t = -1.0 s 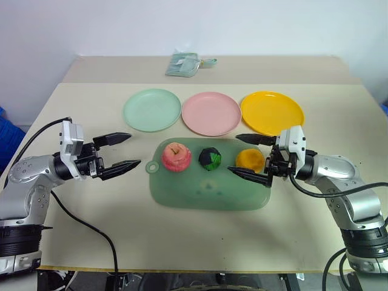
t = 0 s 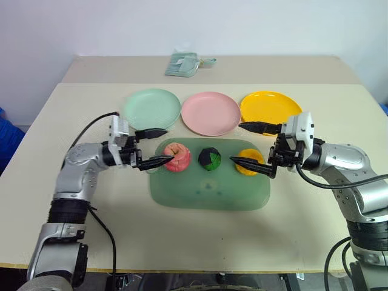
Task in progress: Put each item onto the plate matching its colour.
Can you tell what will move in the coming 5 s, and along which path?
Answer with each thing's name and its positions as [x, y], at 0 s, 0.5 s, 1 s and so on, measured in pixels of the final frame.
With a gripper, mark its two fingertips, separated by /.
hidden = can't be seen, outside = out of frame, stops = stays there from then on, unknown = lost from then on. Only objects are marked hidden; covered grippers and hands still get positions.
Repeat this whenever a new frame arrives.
red apple: [176, 157] [175, 152] [174, 147] [187, 99] [196, 115] [194, 113] [198, 113] [199, 113] [200, 113] [201, 113] [196, 113]
green and black ball: [210, 158] [210, 158] [210, 158] [210, 158] [210, 158] [207, 158] [210, 158] [211, 158] [177, 129] [135, 92] [132, 104]
left gripper: [168, 131]/[175, 157] [176, 132]/[182, 156] [179, 131]/[185, 152] [185, 84]/[202, 95] [191, 97]/[212, 99] [191, 113]/[197, 135] [205, 134]/[210, 158] [213, 144]/[218, 169] [178, 120]/[185, 133] [130, 83]/[145, 93] [141, 91]/[156, 107]
right gripper: [238, 125]/[229, 158] [236, 122]/[225, 153] [236, 117]/[224, 147] [252, 98]/[232, 119] [252, 98]/[231, 120] [246, 113]/[231, 139] [244, 120]/[232, 149] [244, 132]/[234, 162] [240, 121]/[227, 150] [235, 108]/[219, 135] [238, 122]/[226, 149]

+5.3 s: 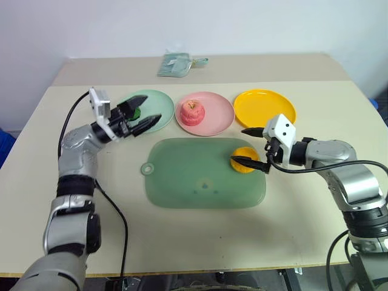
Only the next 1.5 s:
yellow-orange fruit: [245, 159] [254, 143] [265, 123] [273, 107]
left gripper: [148, 96]/[162, 115] [155, 110]/[165, 132] [160, 117]/[170, 141] [165, 122]/[175, 149]
right gripper: [241, 131]/[230, 157] [252, 122]/[241, 142] [263, 110]/[251, 122] [270, 101]/[259, 105]

